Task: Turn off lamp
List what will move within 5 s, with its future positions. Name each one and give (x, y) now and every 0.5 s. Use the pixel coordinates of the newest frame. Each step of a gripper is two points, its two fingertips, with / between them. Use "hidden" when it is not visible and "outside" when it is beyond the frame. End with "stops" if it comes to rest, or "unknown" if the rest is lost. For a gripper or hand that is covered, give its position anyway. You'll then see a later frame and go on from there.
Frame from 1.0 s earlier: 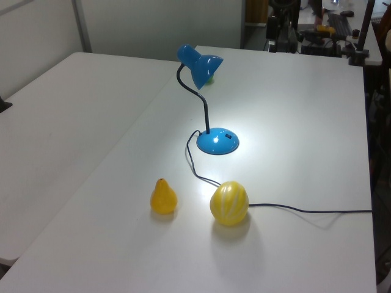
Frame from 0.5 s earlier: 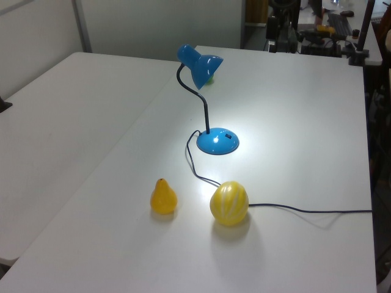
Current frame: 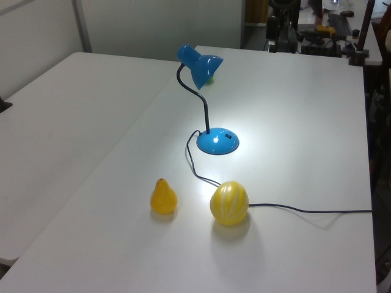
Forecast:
gripper: (283, 39)/(273, 52) (283, 41)/(273, 52) (278, 50)/(277, 51) (278, 51)/(277, 51) (279, 67)/(278, 67) (273, 94)/(273, 94) (255, 112)/(255, 112) (243, 128)/(243, 128) (232, 135)/(232, 136) stops

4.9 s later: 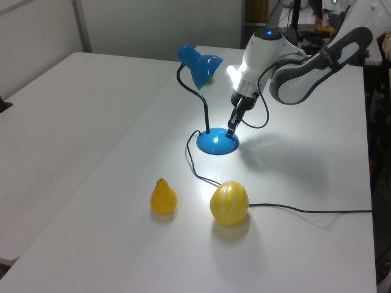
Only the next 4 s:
gripper: (231, 133)/(231, 133) (231, 135)/(231, 135) (233, 137)/(233, 137) (239, 140)/(239, 140) (253, 124)/(253, 125) (266, 86)/(266, 86) (274, 59)/(274, 60) (279, 49)/(272, 58) (280, 40)/(269, 53)

